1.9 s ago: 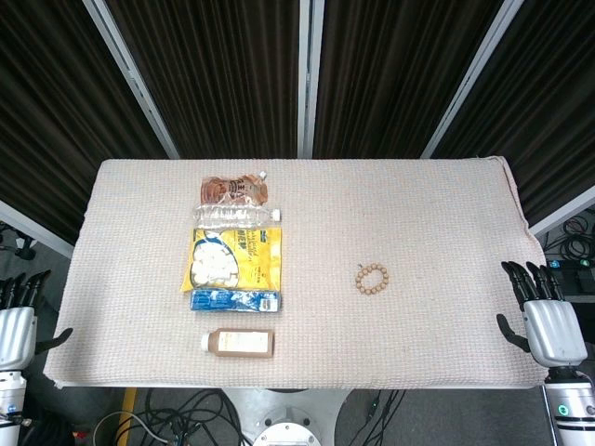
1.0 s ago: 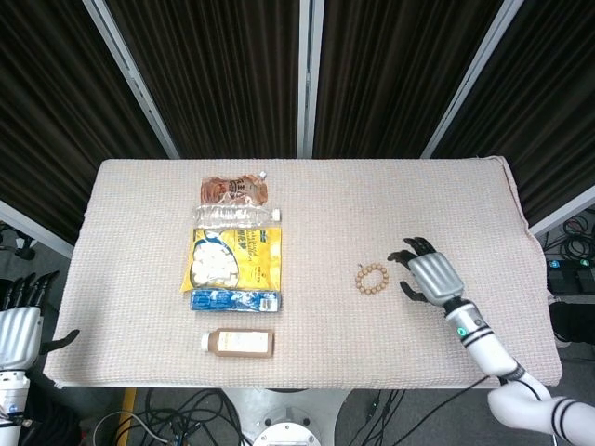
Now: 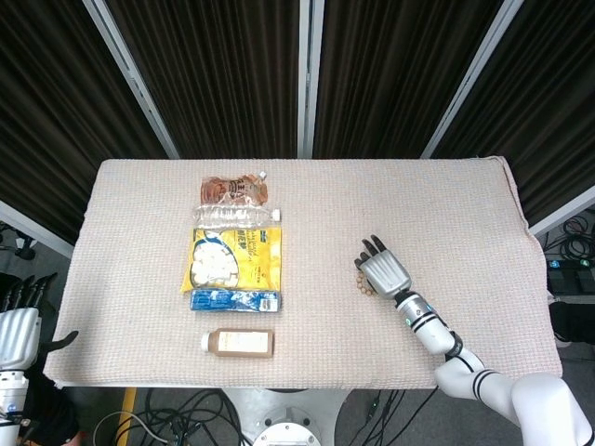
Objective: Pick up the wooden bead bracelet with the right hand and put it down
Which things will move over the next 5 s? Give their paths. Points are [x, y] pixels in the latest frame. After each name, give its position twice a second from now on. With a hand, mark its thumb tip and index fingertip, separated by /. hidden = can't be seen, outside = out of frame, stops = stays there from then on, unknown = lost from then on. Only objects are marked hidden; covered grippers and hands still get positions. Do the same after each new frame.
wooden bead bracelet: [373, 280] [377, 279] [385, 267] [376, 256] [360, 260] [363, 263] [364, 270] [360, 274] stops
left robot hand: [77, 332]/[56, 274] [79, 331]/[58, 273] [86, 328]/[69, 269] stops
right robot hand: [367, 278]/[357, 267] [372, 274]/[368, 267] [385, 266]/[384, 262] [379, 251]/[365, 257] [358, 255]/[342, 259] [359, 256]/[354, 274] [363, 265]/[359, 284] [358, 262]/[358, 289] [355, 260]/[357, 292] stops

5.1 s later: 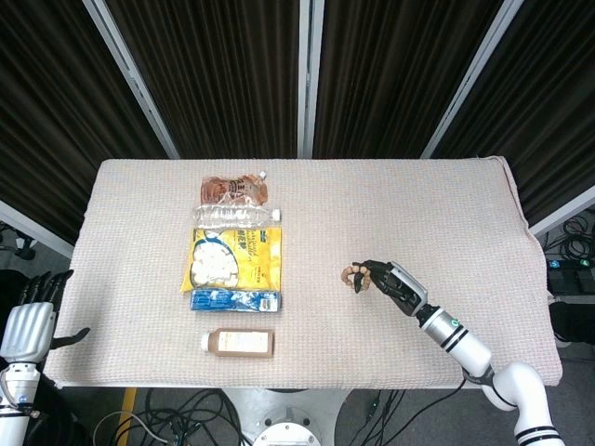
wooden bead bracelet: [356, 277] [358, 278] [363, 280] [366, 268] [380, 270] [377, 274] [379, 268] [377, 260] [373, 255] [365, 240] [363, 238]
right robot hand: [353, 264]/[357, 292] [356, 263]/[361, 295] [359, 262]/[362, 295] [363, 263]/[367, 284] [376, 256]/[380, 286] [375, 254]/[381, 285] [374, 257]/[382, 284] [373, 262]/[379, 269] [372, 265]/[370, 242] [401, 266]/[405, 217] [465, 285]/[478, 230]

